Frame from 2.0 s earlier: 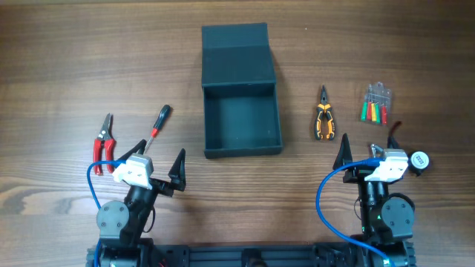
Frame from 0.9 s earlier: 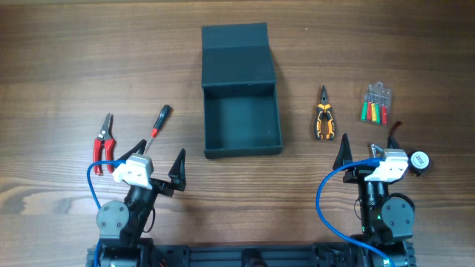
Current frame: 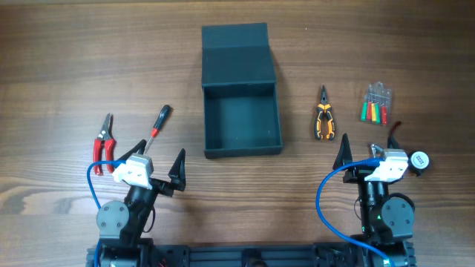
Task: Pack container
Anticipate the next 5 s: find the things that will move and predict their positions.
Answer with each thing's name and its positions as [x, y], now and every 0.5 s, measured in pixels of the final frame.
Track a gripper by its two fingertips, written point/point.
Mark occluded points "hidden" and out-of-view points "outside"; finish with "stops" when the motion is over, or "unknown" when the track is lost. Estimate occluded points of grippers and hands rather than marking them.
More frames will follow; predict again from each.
robot's left gripper: [146, 141]/[183, 150] [146, 141]/[183, 150] [136, 144]/[174, 147] [128, 121]/[168, 118] [130, 121]/[170, 116] [131, 127]/[170, 122] stops
robot's right gripper: [345, 136]/[387, 137] [344, 136]/[385, 137] [328, 137]/[364, 134] [325, 111]/[365, 110] [315, 107]/[351, 111] [314, 107]/[349, 106] [312, 115]/[345, 114] [311, 111]/[344, 112] [311, 119]/[343, 120] [316, 119]/[339, 120] [319, 118]/[335, 119]

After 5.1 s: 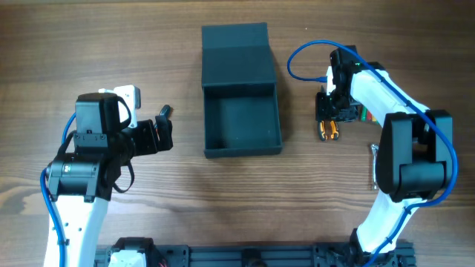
orange and black pliers: [327, 116] [325, 116] [319, 117] [319, 117] [320, 115] [320, 111] [329, 105] [324, 99] [242, 119] [241, 126] [246, 129]
robot's right gripper: [319, 118]/[335, 119] [317, 118]/[331, 119] [310, 118]/[323, 118] [311, 116]/[324, 116] [313, 113]/[325, 113] [314, 108]/[325, 108] [323, 101]/[335, 101] [309, 93]/[322, 88] [238, 125]/[244, 111] [230, 129]/[234, 117] [242, 130]/[246, 119]

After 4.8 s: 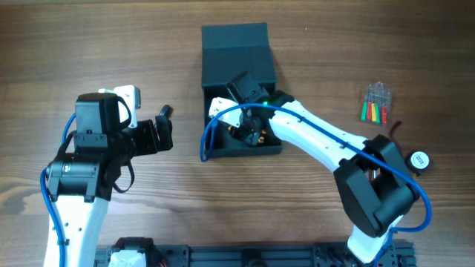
robot's right gripper: [236, 134]/[239, 122] [242, 138]/[253, 113] [232, 120]/[253, 93] [376, 50]/[423, 62] [383, 81]/[421, 92] [363, 107]/[397, 116] [359, 106]/[392, 112] [359, 101]/[392, 107] [355, 104]/[387, 110] [356, 105]/[383, 109] [359, 105]/[381, 109]

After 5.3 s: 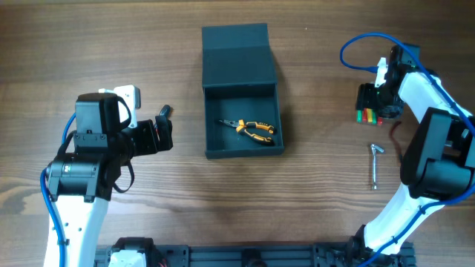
clear pack of colourful screwdrivers: [371, 105] hidden [266, 110] [247, 115] [245, 124] stops
robot's right gripper: [359, 105]/[381, 109] [363, 94]/[387, 97] [277, 115]/[293, 92] [242, 121]/[247, 96] [244, 137]/[248, 115] [244, 139]/[256, 107] [335, 73]/[382, 66] [387, 114]/[433, 136] [364, 143]/[401, 163] [354, 150]/[387, 169] [369, 153]/[401, 172]

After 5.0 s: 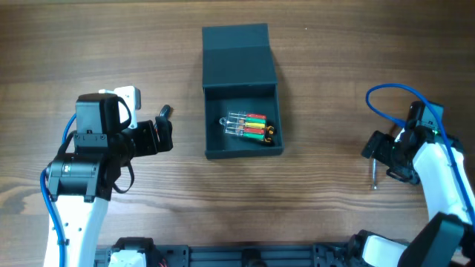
silver L-shaped socket wrench: [376, 165] [376, 165] [376, 165] [375, 165] [376, 165] [375, 164] [374, 162] hidden hidden [243, 125] [240, 134]
robot's right gripper: [369, 153]/[401, 172] [363, 153]/[394, 170] [360, 153]/[391, 170] [364, 154]/[387, 166] [370, 159]/[380, 164] [374, 161]/[375, 161] [372, 163]/[373, 163] [350, 81]/[350, 81] [249, 111]/[249, 110] [239, 121]/[239, 121] [236, 135]/[238, 125]

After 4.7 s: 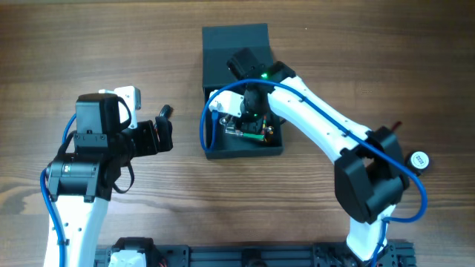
silver L-shaped socket wrench: [243, 128] [239, 137] [236, 143] stops
robot's right gripper: [238, 126]/[238, 126] [235, 135]/[238, 124] [293, 75]/[334, 58] [453, 101]/outside [417, 138]/[440, 169] [412, 138]/[434, 168] [402, 148]/[423, 176] [402, 144]/[423, 172] [403, 147]/[420, 169] [405, 151]/[416, 166] [401, 154]/[412, 169]

